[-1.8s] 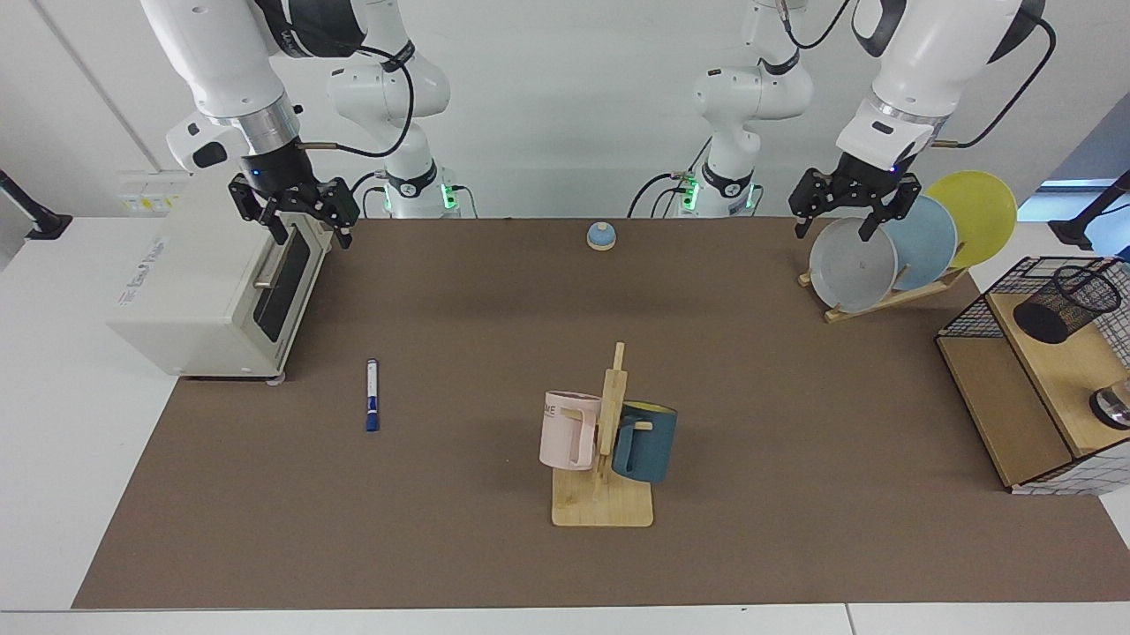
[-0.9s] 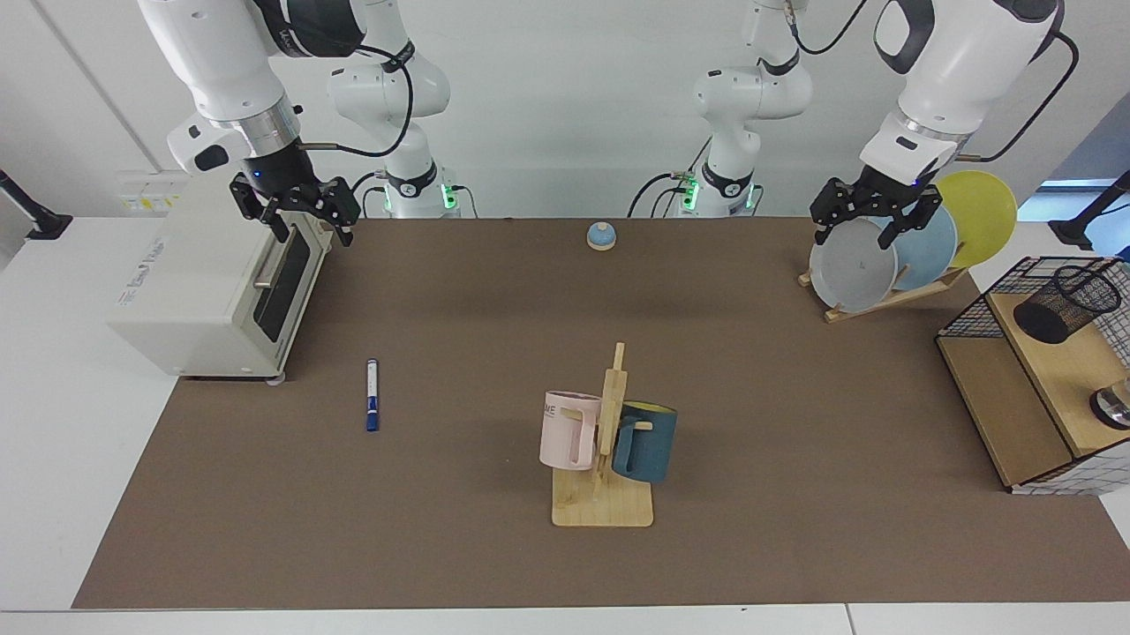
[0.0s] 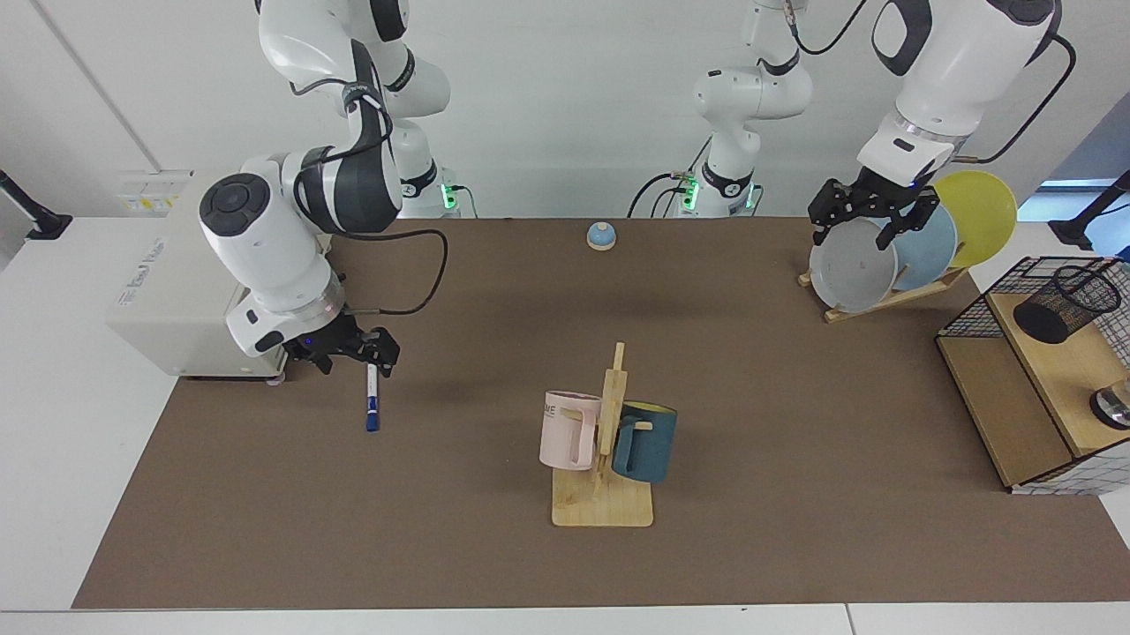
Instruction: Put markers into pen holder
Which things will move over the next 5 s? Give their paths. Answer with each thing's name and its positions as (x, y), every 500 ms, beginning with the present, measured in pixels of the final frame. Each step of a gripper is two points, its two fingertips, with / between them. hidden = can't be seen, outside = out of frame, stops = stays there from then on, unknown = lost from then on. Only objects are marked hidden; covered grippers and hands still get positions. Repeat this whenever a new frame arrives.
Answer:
blue and white marker: (373, 395) (373, 395) (373, 395) (373, 395) (373, 395) (377, 389) (406, 340) (456, 307) (515, 278) (530, 241) (547, 229)
robot's left gripper: (818, 241)/(877, 245) (818, 241)/(877, 245) (818, 242)/(877, 246) (818, 242)/(877, 246) (817, 242)/(876, 246) (814, 243)/(873, 247) (814, 245)/(873, 248) (804, 250)/(865, 255) (732, 237)/(790, 255) (655, 208)/(704, 236) (620, 182)/(666, 211)
robot's right gripper: (331, 371)/(386, 373) (340, 408)/(393, 411) (348, 416)/(398, 416) (349, 423)/(384, 423) (364, 423)/(374, 423) (372, 412)/(381, 412) (393, 367)/(402, 368) (457, 324)/(465, 328) (508, 287)/(515, 292) (513, 257)/(521, 262) (526, 252)/(534, 257)

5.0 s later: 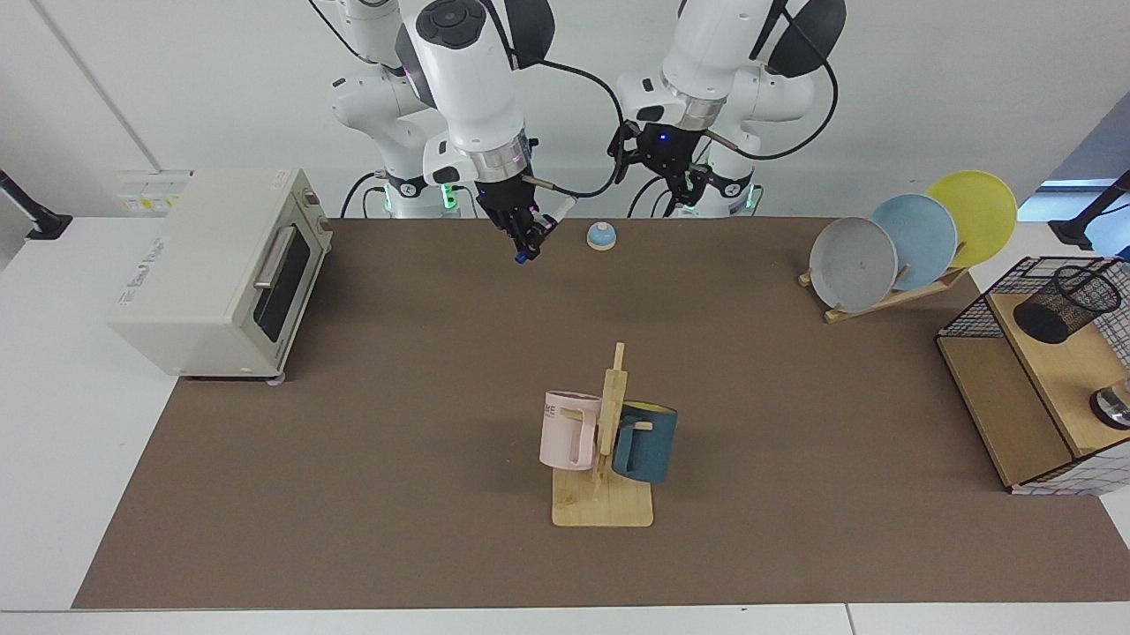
blue and white marker: (547, 229) (546, 225) (548, 220) (554, 217) (557, 217) (567, 219) (622, 208) (731, 198) (854, 194) (1029, 220) hidden
robot's left gripper: (620, 182)/(666, 211) (565, 161)/(610, 193) (560, 169)/(603, 197) (567, 183)/(602, 206) (572, 190)/(588, 199) (573, 189)/(583, 195) (623, 182)/(633, 186) (730, 159)/(742, 161) (900, 153)/(914, 156) (1076, 184)/(1092, 189) outside
robot's right gripper: (526, 252)/(534, 257) (521, 250)/(529, 254) (530, 243)/(538, 247) (536, 243)/(544, 246) (537, 243)/(545, 246) (539, 243)/(548, 248) (498, 240)/(537, 260) (359, 281)/(412, 288) (276, 293)/(342, 281) (277, 268)/(343, 257) (276, 269)/(342, 257)

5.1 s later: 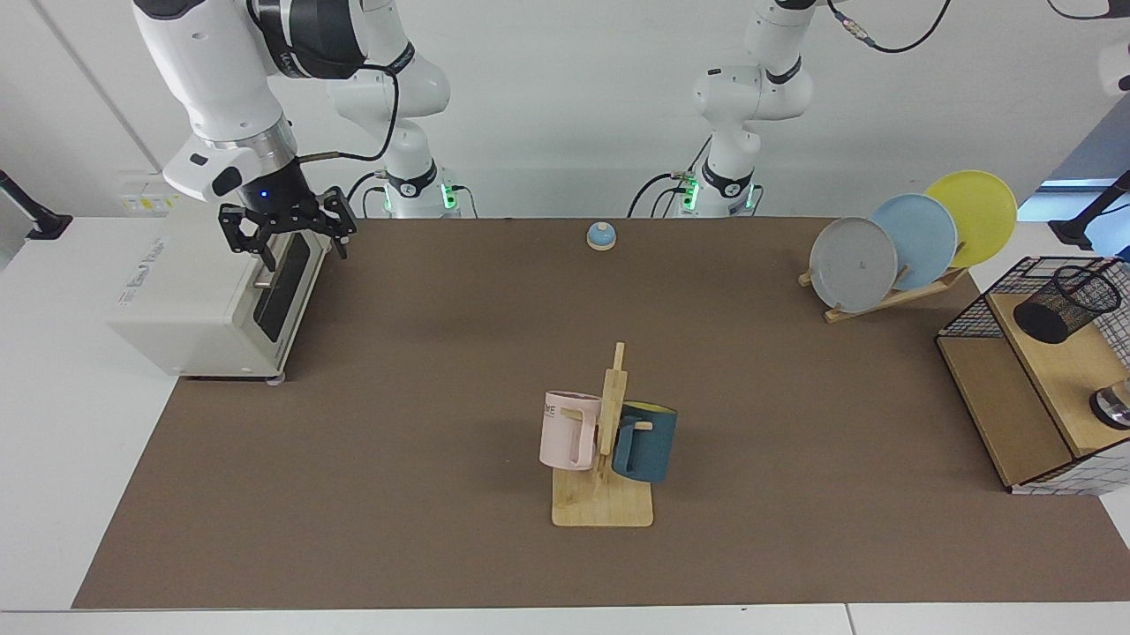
blue and white marker: hidden hidden hidden (1117, 264) (1118, 269) (1113, 277) (1107, 291) (1106, 291) (1101, 290) (1092, 291) (1086, 296)
robot's left gripper: outside outside outside outside outside outside outside outside (1123, 255)/outside (1112, 257)/(1125, 263) (1075, 252)/outside

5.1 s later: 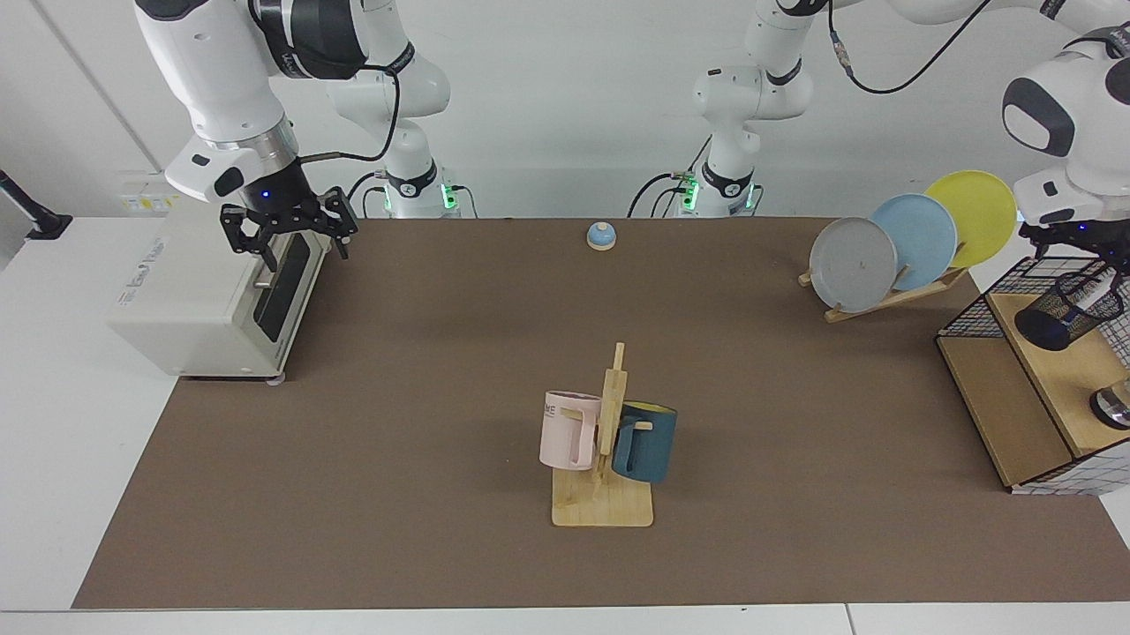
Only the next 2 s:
robot's left gripper: (1042, 257)/(1113, 282) (973, 231)/(1048, 240) (830, 206)/(897, 206) (798, 219)/(861, 219) (874, 248)/(936, 251)

